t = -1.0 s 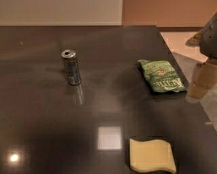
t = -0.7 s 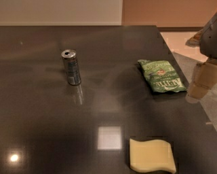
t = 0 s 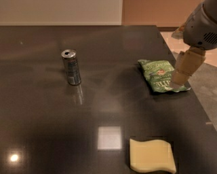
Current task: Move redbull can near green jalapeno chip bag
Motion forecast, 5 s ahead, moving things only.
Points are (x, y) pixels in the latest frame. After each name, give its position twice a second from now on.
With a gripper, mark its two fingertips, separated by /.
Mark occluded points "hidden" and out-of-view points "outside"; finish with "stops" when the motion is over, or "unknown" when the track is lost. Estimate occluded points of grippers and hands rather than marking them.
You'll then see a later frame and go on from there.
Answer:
slim Red Bull can: (72, 67) (72, 67) (72, 67) (72, 67) (72, 67) (72, 67) (72, 67) (72, 67) (72, 67) (77, 62) (90, 57)
robot gripper: (174, 86)/(173, 35) (153, 79)/(156, 33) (134, 71)/(140, 31) (115, 67)/(125, 32) (97, 66)/(110, 35) (84, 69)/(98, 38) (73, 71)/(89, 42) (68, 71)/(80, 45) (66, 66)/(71, 55) (72, 59)/(77, 50) (86, 54)/(91, 44)

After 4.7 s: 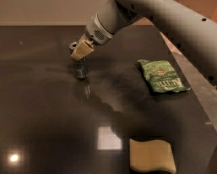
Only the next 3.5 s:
slim Red Bull can: (79, 60) (96, 55) (111, 54) (124, 56) (129, 58) (132, 60) stops
robot gripper: (74, 57)/(79, 48) (92, 52)/(96, 42) (108, 51)/(112, 41) (121, 52)/(124, 42) (126, 54)/(130, 45) (130, 56)/(133, 47) stops

